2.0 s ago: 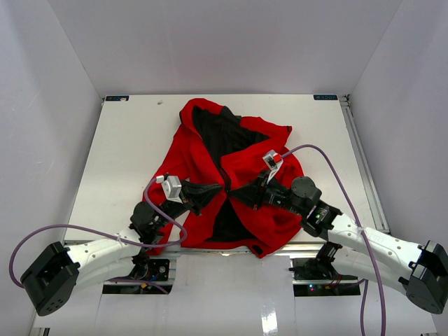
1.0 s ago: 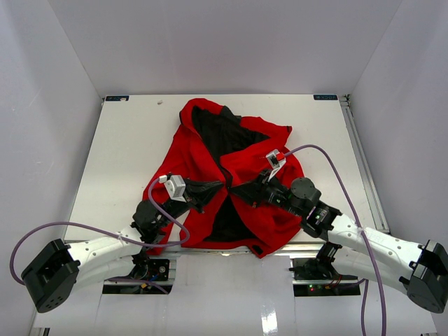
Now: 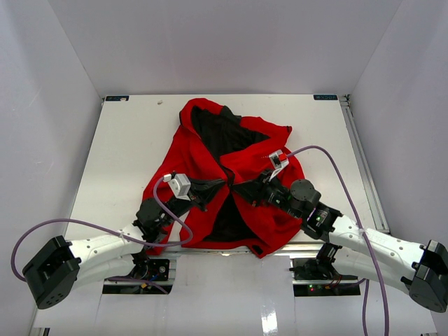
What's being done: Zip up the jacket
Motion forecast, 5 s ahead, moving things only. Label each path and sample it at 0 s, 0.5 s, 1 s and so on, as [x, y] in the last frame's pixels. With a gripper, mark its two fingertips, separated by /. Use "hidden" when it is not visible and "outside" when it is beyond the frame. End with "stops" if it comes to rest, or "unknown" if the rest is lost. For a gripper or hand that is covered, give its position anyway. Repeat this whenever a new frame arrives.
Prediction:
robot's left gripper: [225, 181]/[225, 181] [226, 182]/[226, 182] [226, 182]/[226, 182] [228, 187]/[228, 187] [230, 190]/[230, 190] [231, 192]/[231, 192] [232, 192]/[236, 204] [230, 188]/[236, 203] [226, 189]/[234, 201] [227, 191]/[234, 201] [231, 197]/[231, 197]
robot's right gripper: [233, 185]/[233, 185] [235, 185]/[235, 185] [236, 185]/[236, 185] [237, 188]/[238, 188] [238, 190]/[238, 190] [239, 191]/[239, 190] [240, 184]/[240, 184] [238, 185]/[239, 185] [239, 194]/[239, 193] stops

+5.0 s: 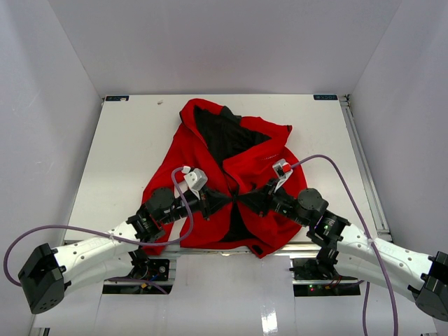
robot's left gripper: [231, 198]/[231, 198] [233, 199]/[233, 199] [235, 200]/[235, 200] [230, 202]/[230, 202] [228, 216]/[228, 216] [226, 212]/[226, 212] stops
robot's right gripper: [238, 196]/[238, 195] [238, 194]/[238, 194] [240, 194]/[240, 193] [233, 195]/[235, 193] [241, 193]/[255, 182] [244, 185]/[256, 163] [233, 227]/[235, 208] [234, 223]/[235, 210] [232, 221]/[233, 210] [230, 219]/[230, 209] [227, 218]/[227, 210]

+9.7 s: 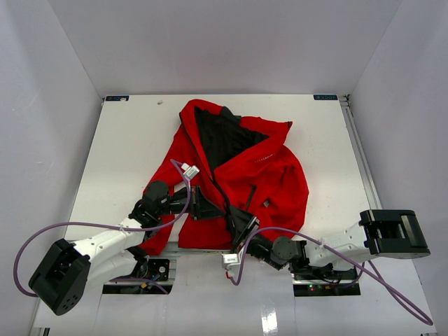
robot's right gripper: [228, 214]/[230, 207] [226, 216]/[228, 209] [226, 215]/[228, 208] [225, 216]/[226, 211] [222, 217]/[222, 215] [224, 216]/[224, 214] [225, 216]/[225, 215] [221, 208]/[221, 208] [221, 199]/[221, 198] [220, 190]/[220, 189] [216, 181]/[216, 180]

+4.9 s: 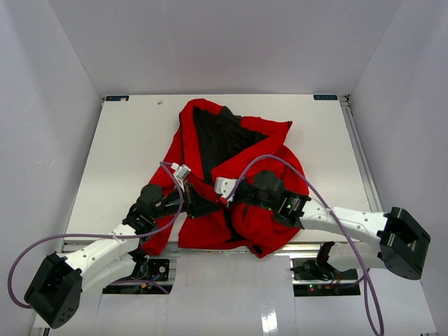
robot's left gripper: [220, 208]/[220, 208] [219, 211]/[219, 211] [218, 207]/[218, 207] [217, 214]/[218, 214] [203, 202]/[216, 203] [210, 196]/[223, 194] [217, 197]/[217, 197] [217, 197]/[217, 197] [213, 197]/[213, 197] stops
robot's right gripper: [216, 184]/[216, 183] [213, 162]/[213, 161] [215, 138]/[215, 138] [222, 124]/[222, 124] [213, 136]/[220, 128] [233, 173]/[239, 170] [243, 179]/[248, 177] [212, 147]/[220, 138] [225, 154]/[226, 147] [219, 158]/[218, 154] [212, 170]/[211, 167]

